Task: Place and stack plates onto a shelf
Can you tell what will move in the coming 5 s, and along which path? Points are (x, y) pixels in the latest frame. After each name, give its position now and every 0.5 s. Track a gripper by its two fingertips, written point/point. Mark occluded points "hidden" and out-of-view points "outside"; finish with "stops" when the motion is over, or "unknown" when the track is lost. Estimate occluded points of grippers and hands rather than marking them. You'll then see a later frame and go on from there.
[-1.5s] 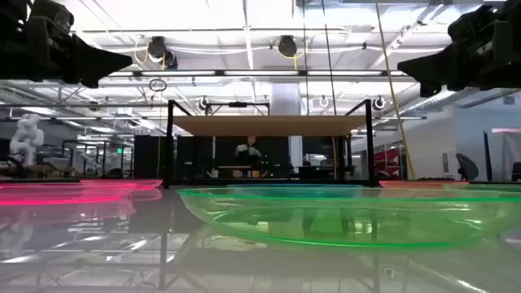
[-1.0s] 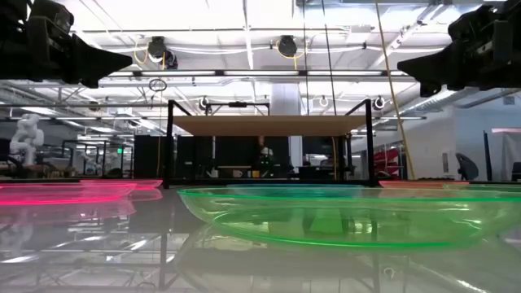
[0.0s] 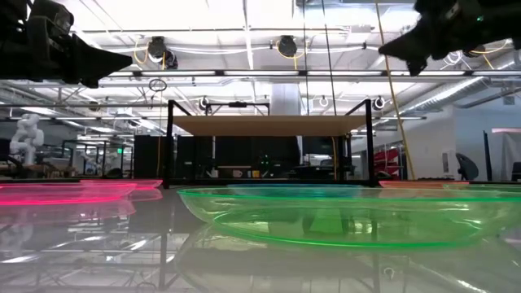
blue translucent plate: (295, 191) (295, 191) (295, 191) (295, 191) (295, 191) (288, 186) (307, 190) stops
robot's right gripper: (377, 59)/(377, 59) (374, 104)/(374, 104) (385, 150)/(381, 149) (369, 181)/(348, 168) (359, 204)/(340, 189) (351, 199)/(349, 197) (341, 154)/(341, 154) (360, 136)/(356, 133) (366, 179)/(350, 167) (368, 184)/(354, 174) (367, 187)/(353, 177)

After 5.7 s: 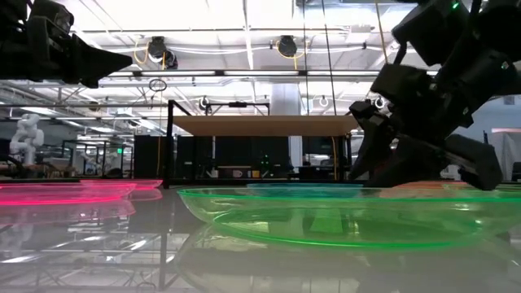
blue translucent plate: (305, 190) (301, 190) (313, 183) (312, 96) (307, 82) (302, 105) (303, 112) (306, 113) stops
robot's right gripper: (363, 192)/(351, 182) (351, 201)/(343, 194) (345, 188)/(345, 188) (342, 81)/(342, 81) (310, 57)/(310, 57) (300, 99)/(300, 99) (301, 112)/(301, 112) (300, 111)/(301, 110) (302, 80)/(303, 78) (317, 34)/(315, 35) (342, 42)/(336, 44)

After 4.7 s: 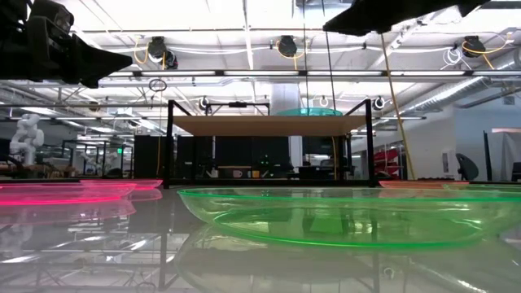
robot's left gripper: (133, 61)/(133, 61) (133, 61)/(133, 61) (133, 60)/(132, 59) (133, 58)/(132, 58) (129, 37)/(129, 37) (156, 14)/(155, 14) (233, 4)/(228, 2) (273, 20)/(250, 26) (242, 24)/(203, 39) (233, 47)/(181, 74) (222, 109)/(143, 162)
robot's right gripper: (330, 24)/(325, 28) (353, 55)/(347, 57) (374, 31)/(368, 35) (378, 27)/(372, 32) stops

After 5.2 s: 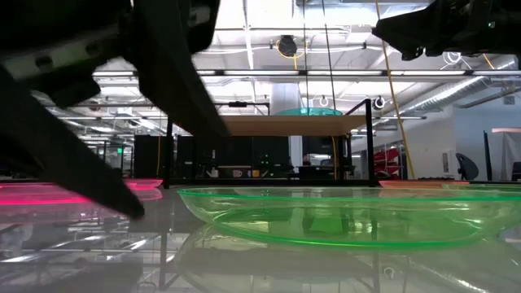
green translucent plate: (353, 216) (346, 185) (334, 145) (306, 65) (292, 29) (296, 55) (307, 98) (301, 114) stops
robot's left gripper: (228, 137)/(151, 194) (221, 189)/(190, 212) (222, 161)/(221, 161) (268, 8)/(268, 9) (270, 23)/(270, 23) (282, 50)/(282, 50) (298, 92)/(298, 92) (292, 91)/(292, 95) (282, 19)/(283, 20) (287, 82)/(290, 84) (293, 106)/(296, 109)
robot's right gripper: (378, 25)/(372, 31) (378, 24)/(372, 31) (378, 24)/(372, 31) (378, 24)/(372, 31) (378, 21)/(372, 29) (378, 18)/(372, 26) (379, 18)/(373, 25) stops

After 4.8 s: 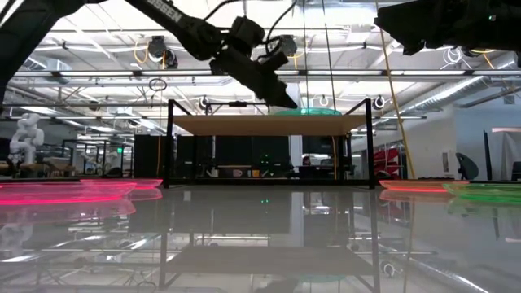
robot's left gripper: (292, 104)/(295, 107) (298, 106)/(301, 109) (298, 113)/(300, 116) (300, 85)/(303, 87) (296, 99)/(299, 101) (296, 114)/(299, 116) (279, 26)/(282, 25) (259, 3)/outside (223, 14)/(220, 6) stops
robot's right gripper: (379, 13)/(373, 21) (379, 13)/(373, 21) (379, 13)/(373, 21) (379, 13)/(373, 21) (379, 13)/(373, 21) (379, 13)/(373, 21) (374, 31)/(371, 37) (377, 82)/(376, 84) (401, 134)/(403, 134) (415, 171)/(417, 167) (415, 187)/(417, 181)

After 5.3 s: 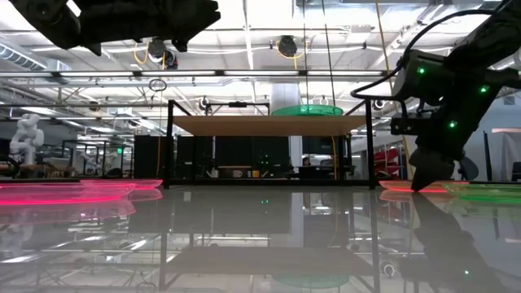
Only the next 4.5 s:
orange translucent plate: (424, 186) (427, 186) (422, 170) (412, 127) (372, 116) (332, 106) (308, 101) (308, 107) stops
robot's left gripper: (221, 15)/(218, 6) (221, 15)/(218, 6) (221, 16)/(218, 7) (221, 17)/(218, 7) (221, 22)/(220, 11) (221, 21)/(219, 10) (221, 20)/(219, 9) (219, 17)/(216, 5) (140, 105)/(127, 99) (104, 144)/(91, 142)
robot's right gripper: (417, 189)/(419, 185) (418, 187)/(418, 187) (407, 161)/(407, 161) (393, 111)/(393, 111) (330, 43)/(330, 43) (302, 83)/(302, 83) (295, 88)/(296, 88) (303, 74)/(308, 74) (330, 45)/(330, 49) (338, 60)/(338, 64)

